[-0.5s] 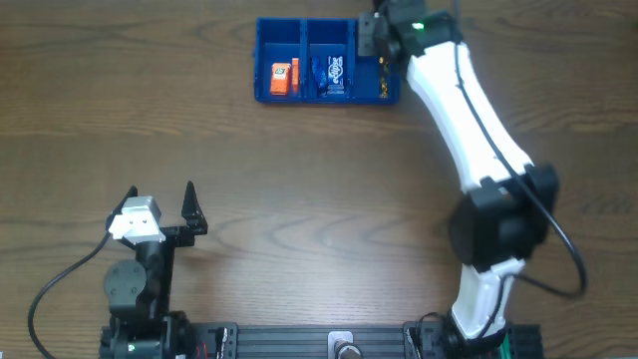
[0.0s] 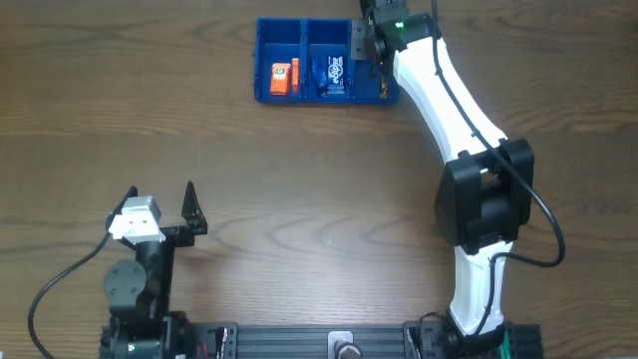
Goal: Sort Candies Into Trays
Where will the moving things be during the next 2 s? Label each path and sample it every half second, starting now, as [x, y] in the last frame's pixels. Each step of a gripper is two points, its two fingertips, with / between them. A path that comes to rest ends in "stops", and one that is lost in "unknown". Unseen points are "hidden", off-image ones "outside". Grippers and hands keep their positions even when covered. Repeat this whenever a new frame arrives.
robot's right gripper: [362, 38]/[386, 39] [397, 18]/[457, 19] [474, 182]/[533, 192] [443, 175]/[497, 171] [434, 183]/[485, 180]

